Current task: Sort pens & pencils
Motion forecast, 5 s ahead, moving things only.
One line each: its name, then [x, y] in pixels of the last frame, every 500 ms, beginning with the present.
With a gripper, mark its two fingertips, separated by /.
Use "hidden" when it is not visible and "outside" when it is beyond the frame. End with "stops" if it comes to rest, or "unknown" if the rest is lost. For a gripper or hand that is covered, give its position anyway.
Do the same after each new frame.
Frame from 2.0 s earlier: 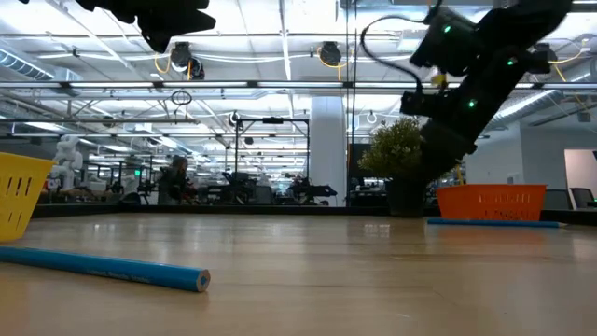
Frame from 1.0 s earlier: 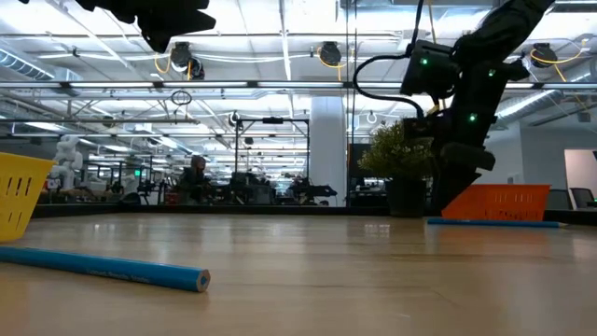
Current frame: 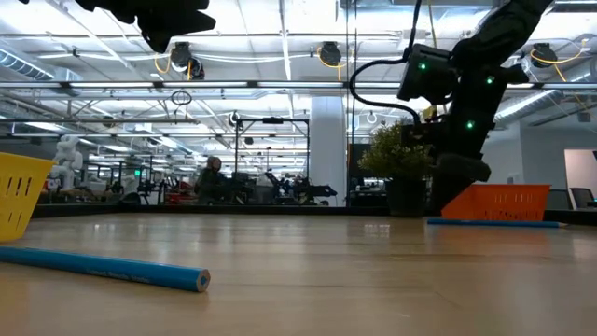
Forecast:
blue pencil: [497, 223] [497, 223] [497, 223] [496, 223] [498, 225] [503, 226] [504, 226] [504, 226] [509, 226] [522, 228] [495, 193]
robot's right gripper: [435, 203]/[435, 203] [433, 203]/[433, 203] [439, 213]/[439, 213] [434, 214]/[434, 214] [445, 217]/[445, 217] [446, 173]/[446, 173] [487, 199]/[465, 198] [477, 211]/[459, 207] [478, 225]/[467, 222] [455, 226]/[454, 226] [418, 183]/[417, 183]

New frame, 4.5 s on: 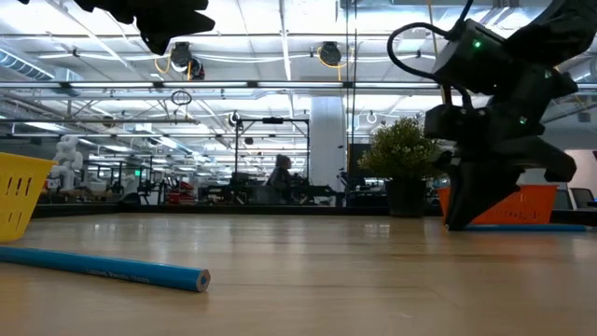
blue pencil: [522, 228] [495, 193] [468, 158] [449, 134] [466, 157] [479, 175] hidden hidden hidden hidden hidden
robot's left gripper: [214, 24]/[207, 4] [214, 24]/[207, 4] [214, 24]/[207, 5] [215, 23]/[207, 6] [214, 24]/[207, 6] [214, 23]/[207, 6] [214, 23]/[207, 5] [214, 24]/[207, 6] [215, 25]/[209, 8] [216, 25]/[211, 6] [237, 48]/[214, 18]
robot's right gripper: [455, 226]/[454, 226] [418, 183]/[417, 183] [408, 118]/[408, 118] [403, 77]/[403, 77] [425, 117]/[425, 117] [434, 135]/[434, 135] [433, 130]/[442, 129] [416, 25]/[405, 45] outside/[423, 15] stops

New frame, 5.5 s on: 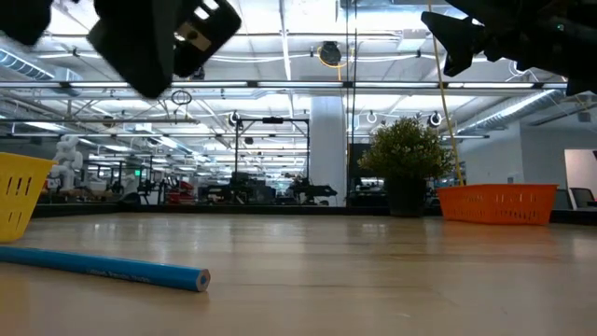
blue pencil: [101, 267] [101, 267] [101, 267] [101, 266] [127, 262] [119, 263] [113, 264] [113, 264] [113, 264] [111, 265] [194, 250]
robot's left gripper: [169, 90]/[64, 41] [227, 219]/[165, 227] [238, 275]/[178, 301] [176, 303]/[171, 306] [231, 203]/[231, 203] [269, 101]/[269, 101] [180, 131]/[149, 131] [168, 209]/[120, 222] [175, 222]/[136, 230] [162, 244]/[122, 249] [149, 245]/[147, 245]
robot's right gripper: outside/[423, 15] outside/[423, 17] outside/[423, 18] outside/[422, 20] outside/[422, 20] [439, 2]/[422, 23] [439, 4]/[421, 24] [438, 6]/[421, 27] stops

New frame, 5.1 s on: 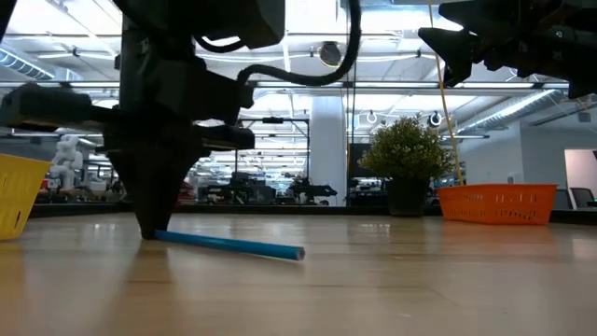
blue pencil: [224, 245] [211, 244] [203, 247] [202, 243] [203, 237] [253, 195] [308, 61] [328, 33] [338, 31] [347, 29] [346, 32]
robot's left gripper: [155, 234]/[154, 234] [204, 131]/[204, 131] [142, 181]/[121, 180] [102, 244]/[51, 256] [99, 247]/[97, 247] [142, 196]/[142, 196] [220, 89]/[220, 89] [309, 73]/[309, 73] [316, 69]/[316, 69] [315, 71]/[315, 71] [314, 76]/[314, 76]
robot's right gripper: [437, 10]/[420, 30] [437, 10]/[420, 30] [437, 10]/[420, 30] [437, 10]/[420, 30] [437, 10]/[420, 30] [437, 11]/[420, 31] [437, 14]/[420, 34] [430, 46]/[414, 61] [407, 34]/[396, 51] [360, 7]/[352, 28] outside/[358, 9]

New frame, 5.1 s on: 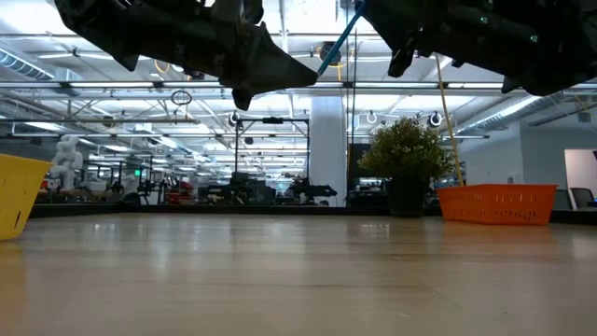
blue pencil: [346, 33] [358, 49] [435, 118] [479, 161] hidden hidden hidden hidden hidden hidden hidden
robot's left gripper: [313, 77]/[313, 77] [274, 58]/[274, 48] [239, 18]/[238, 5] [238, 14]/outside [238, 14]/outside [238, 15]/[235, 1] [237, 15]/[235, 1] [238, 15]/[235, 1] [236, 19]/[234, 6] stops
robot's right gripper: outside/[359, 5] [364, 27]/[364, 28] [426, 97]/[426, 97] [463, 142]/[464, 141] [467, 151]/[474, 149] [475, 71]/[467, 97] outside outside outside outside outside

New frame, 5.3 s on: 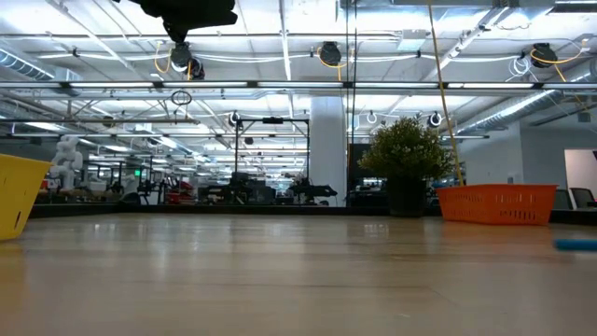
blue pencil: [576, 245] [543, 257] [509, 269] [502, 272] [502, 272] [502, 272] [498, 262] [470, 184] [405, 106] [361, 36] [354, 3]
robot's left gripper: [236, 19]/[234, 6] [236, 19]/[234, 6] [236, 19]/[233, 5] [236, 19]/[233, 6] [236, 20]/[233, 7] [234, 23]/[232, 11] [235, 23]/[232, 10] [235, 23]/[232, 10] [235, 22]/[232, 9] [239, 43]/[238, 35] [228, 51]/[227, 51]
robot's right gripper: outside outside outside outside outside outside outside outside [489, 93]/[489, 93] [401, 43]/[401, 43] [383, 37]/[383, 37]

